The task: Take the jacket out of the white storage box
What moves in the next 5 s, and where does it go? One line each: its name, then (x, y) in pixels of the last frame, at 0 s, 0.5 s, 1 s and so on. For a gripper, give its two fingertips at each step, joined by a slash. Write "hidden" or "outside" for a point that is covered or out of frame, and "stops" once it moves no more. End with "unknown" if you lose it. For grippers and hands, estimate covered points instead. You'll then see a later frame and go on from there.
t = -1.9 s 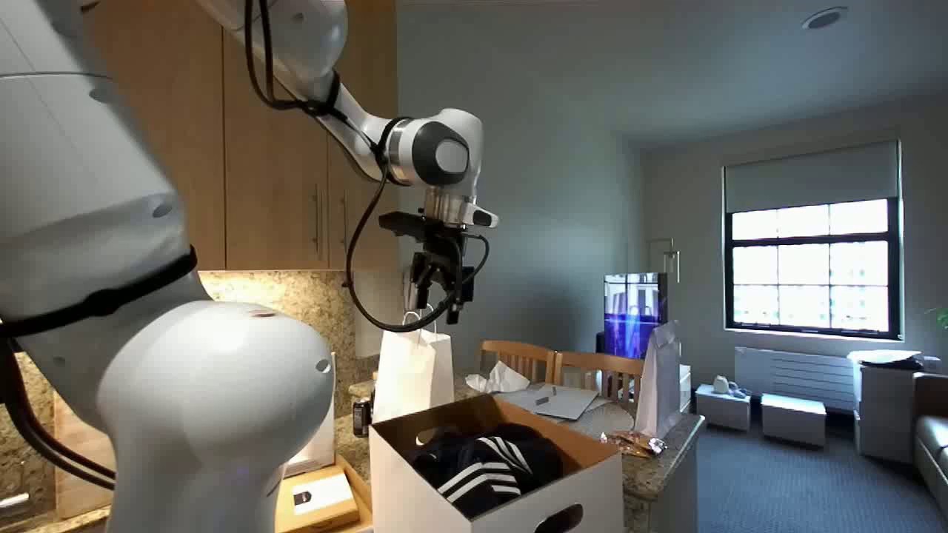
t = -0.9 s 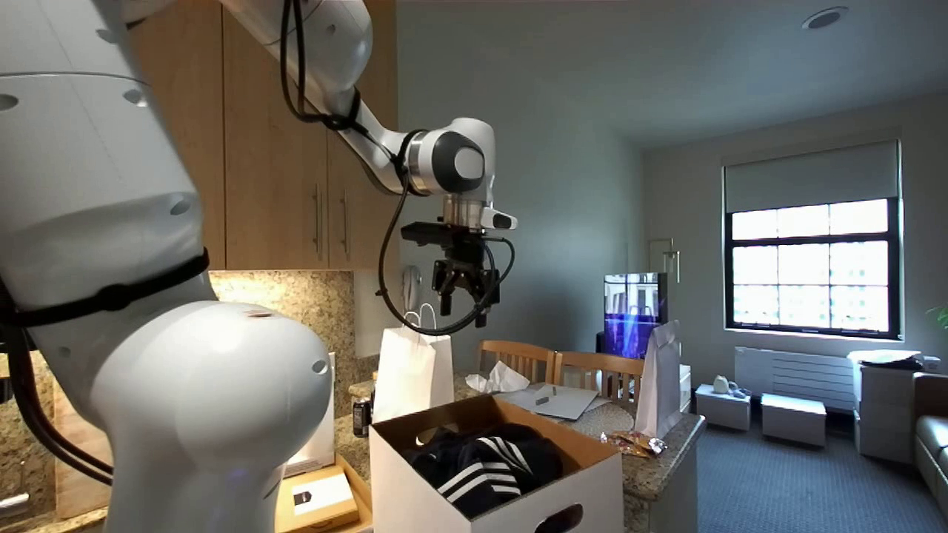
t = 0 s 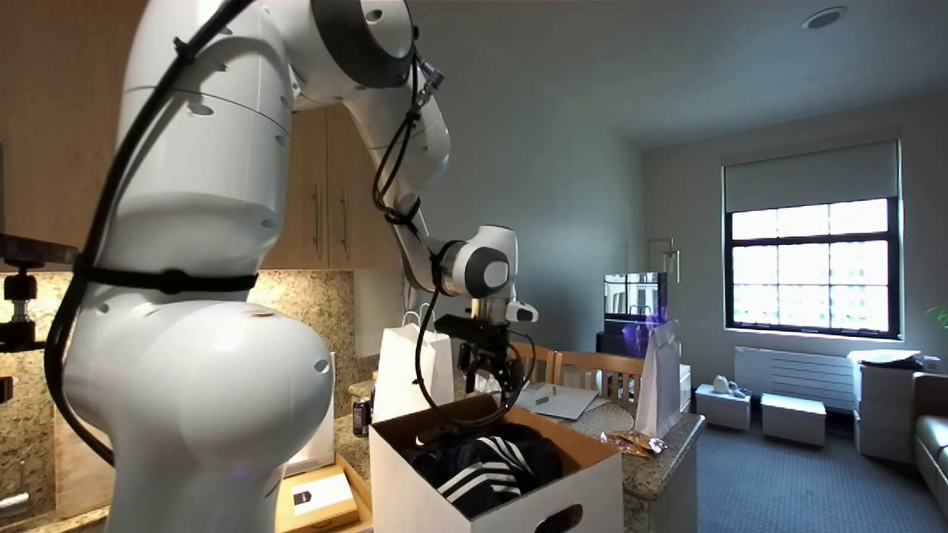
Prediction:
black jacket with white stripes: (486, 471) (486, 472) (485, 480) (483, 485) (481, 481) (477, 472) (474, 449) (472, 414) (470, 379) (442, 351) (437, 335)
gripper: (503, 406)/(471, 392) (491, 457)/(462, 440) (506, 490)/(479, 471) (494, 494)/(474, 479) (485, 484)/(478, 477) (474, 468)/(472, 466) (473, 410)/(471, 408) (474, 339)/(472, 337) (456, 256)/(454, 255) (419, 204)/(418, 203) (412, 190)/(410, 189)

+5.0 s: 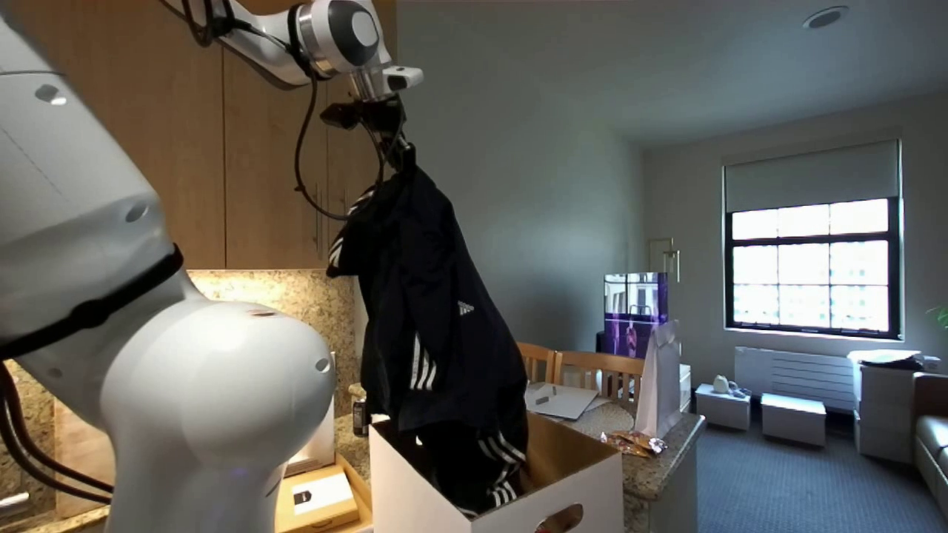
black jacket with white stripes: (437, 335) (413, 260) (388, 232) (371, 283) (366, 365) (345, 428) (333, 455) (322, 466) (314, 475) stops
gripper: (412, 190)/(410, 189) (384, 96)/(383, 95) (341, 34)/(339, 33) (364, 127)/(363, 126) (341, 240)/(340, 238) (311, 342)/(310, 341) (296, 377)/(294, 376) (284, 365)/(282, 364) (262, 389)/(255, 385) (300, 377)/(281, 367) (371, 335)/(350, 321)

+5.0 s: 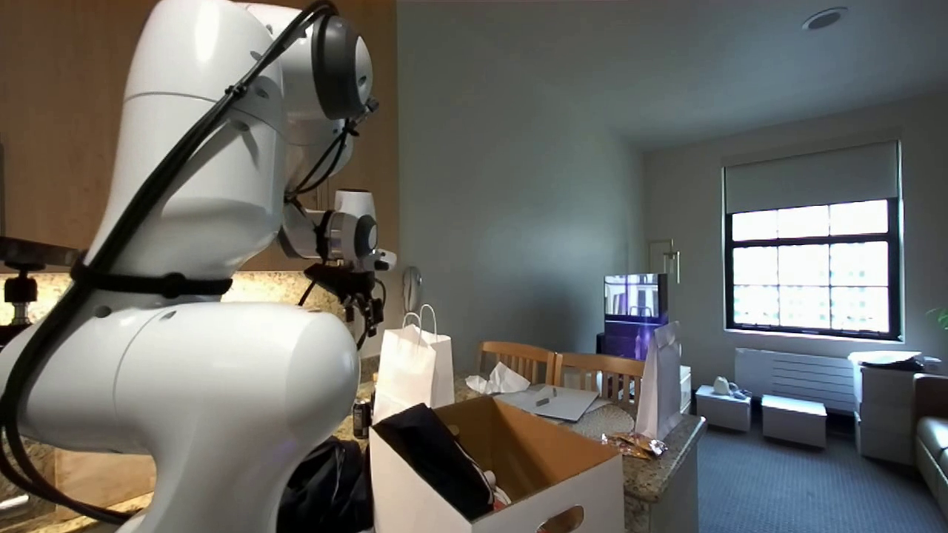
black jacket with white stripes: (315, 481) (315, 481) (315, 481) (315, 481) (315, 481) (315, 481) (315, 481) (315, 481) (322, 465) (330, 446) (320, 426)
gripper: (371, 335)/(350, 321) (447, 317)/(433, 301) (484, 353)/(478, 336) (435, 393)/(441, 379) (431, 415)/(448, 404) (431, 426)/(452, 415) (424, 437)/(444, 426) (408, 446)/(426, 439) (386, 432)/(390, 429) (397, 374)/(398, 373) (360, 294)/(360, 294)

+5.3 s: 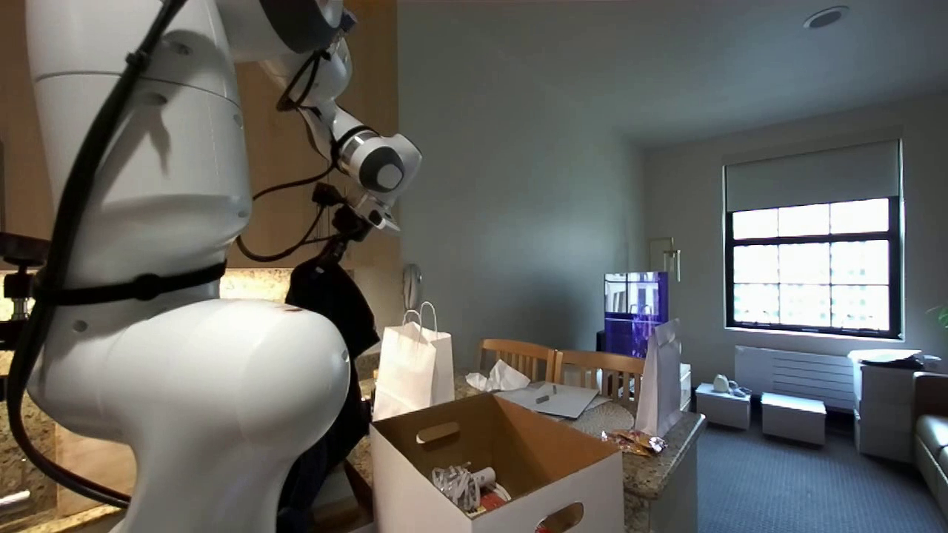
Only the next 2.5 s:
black jacket with white stripes: (301, 415) (292, 453) (293, 483) stops
gripper: (312, 283)/(312, 282) (290, 326)/(290, 324) (281, 349)/(280, 342) (309, 345)/(305, 334) (384, 288)/(375, 276) (457, 234)/(425, 231)

